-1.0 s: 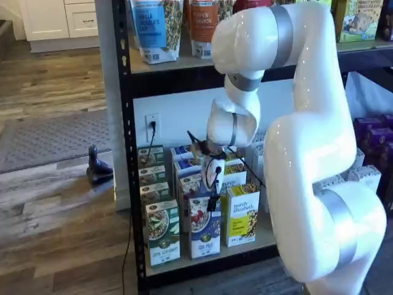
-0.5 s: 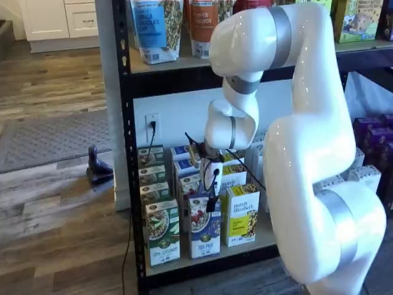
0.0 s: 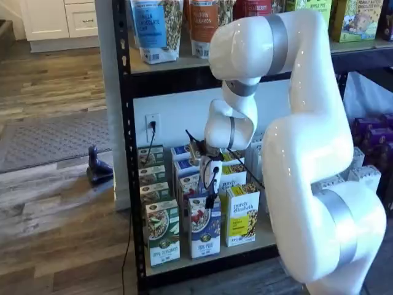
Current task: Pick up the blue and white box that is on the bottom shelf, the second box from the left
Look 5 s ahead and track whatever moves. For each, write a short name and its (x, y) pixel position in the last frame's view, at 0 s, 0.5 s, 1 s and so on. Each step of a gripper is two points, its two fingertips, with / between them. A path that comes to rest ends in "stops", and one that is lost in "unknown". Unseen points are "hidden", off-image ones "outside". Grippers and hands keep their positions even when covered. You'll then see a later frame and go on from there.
robot gripper: (209, 208)/(211, 206) (210, 207)/(209, 202) (209, 208)/(208, 201) (211, 210)/(208, 202) (211, 213)/(207, 204) (210, 217)/(205, 207) (209, 220)/(204, 210) (208, 220)/(204, 211) (208, 220)/(205, 212) (208, 221)/(205, 214) (208, 224)/(205, 217)

